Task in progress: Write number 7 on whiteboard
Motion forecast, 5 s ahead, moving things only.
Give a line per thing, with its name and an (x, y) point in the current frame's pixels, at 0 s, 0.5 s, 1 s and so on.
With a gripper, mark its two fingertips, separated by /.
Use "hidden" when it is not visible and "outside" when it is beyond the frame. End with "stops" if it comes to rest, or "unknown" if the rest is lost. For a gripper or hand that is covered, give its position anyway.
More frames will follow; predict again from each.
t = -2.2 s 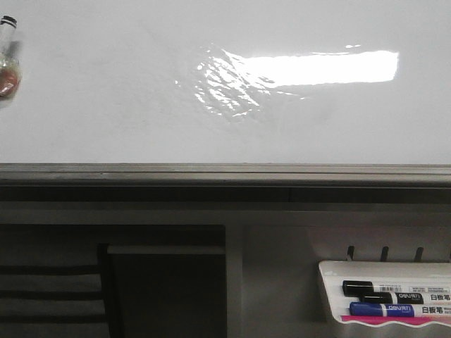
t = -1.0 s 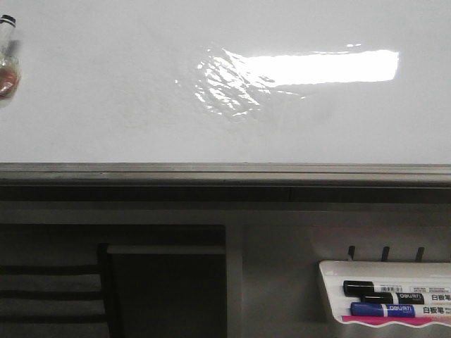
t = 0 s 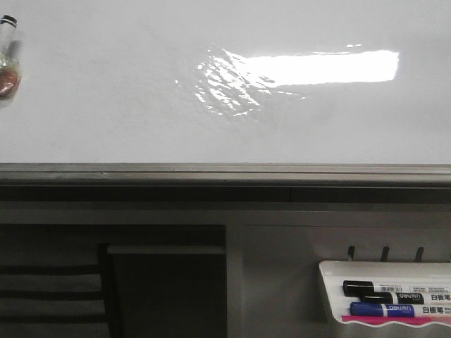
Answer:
black whiteboard marker with taped red magnet: (5, 66) (5, 66) (5, 66) (5, 66) (5, 66) (4, 65) (3, 67) (38, 63) (128, 36) (160, 35) (176, 37)
left gripper: outside outside outside outside outside outside outside outside (106, 74)/(101, 46) (122, 79)/(120, 45) (135, 83)/(136, 44)
right gripper: outside outside outside outside outside outside outside outside (401, 3)/(407, 0) (313, 5)/(313, 0) (254, 9)/(247, 1)

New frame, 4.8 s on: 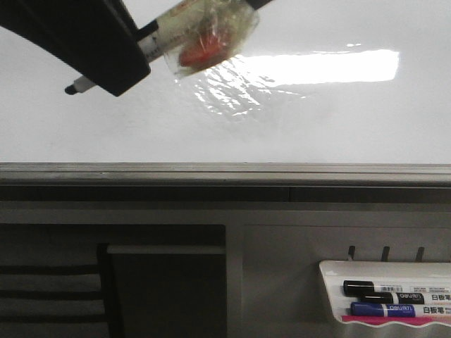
black whiteboard marker with taped red magnet: (175, 37) (177, 37) (179, 37) (236, 39) (372, 43) (372, 26) (294, 30) (298, 45) (322, 76) (298, 89) (276, 84)
left gripper: (134, 83)/(134, 44) (137, 83)/(139, 43) (139, 82)/(144, 42) (142, 83)/(152, 38) outside outside outside outside outside outside (142, 85)/(154, 50)
right gripper: (254, 7)/(248, 0) (254, 12)/(245, 2) (255, 17)/(242, 4) (256, 20)/(242, 5) outside (388, 7)/(372, 0) (323, 20)/(329, 21) (312, 32)/(333, 39) (335, 63)/(357, 69) (321, 74)/(336, 68) (311, 65)/(319, 50)

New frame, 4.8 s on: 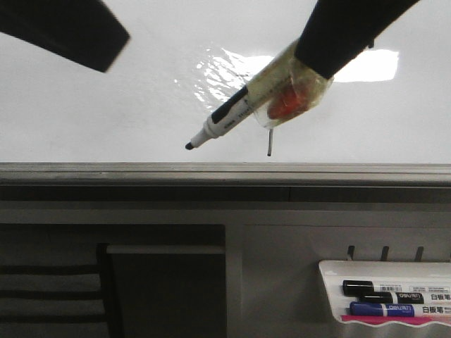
black whiteboard marker with taped red magnet: (278, 86) (274, 81) (270, 77) (267, 76) (260, 70) (92, 31) (11, 36) (2, 49) (4, 56) (5, 62) (6, 65)
left gripper: (106, 70)/(128, 37) (195, 108)/(194, 69) (248, 129)/(234, 86) (247, 127)/(232, 84) (243, 122)/(228, 80) (91, 65)/(79, 42) outside outside (2, 93)/(5, 54) (3, 92)/(5, 56) (6, 96)/(5, 57)
right gripper: (311, 68)/(319, 52) (310, 61)/(317, 46) (307, 55)/(315, 41) (301, 50)/(310, 35) (320, 28)/(317, 12) outside outside outside outside outside outside

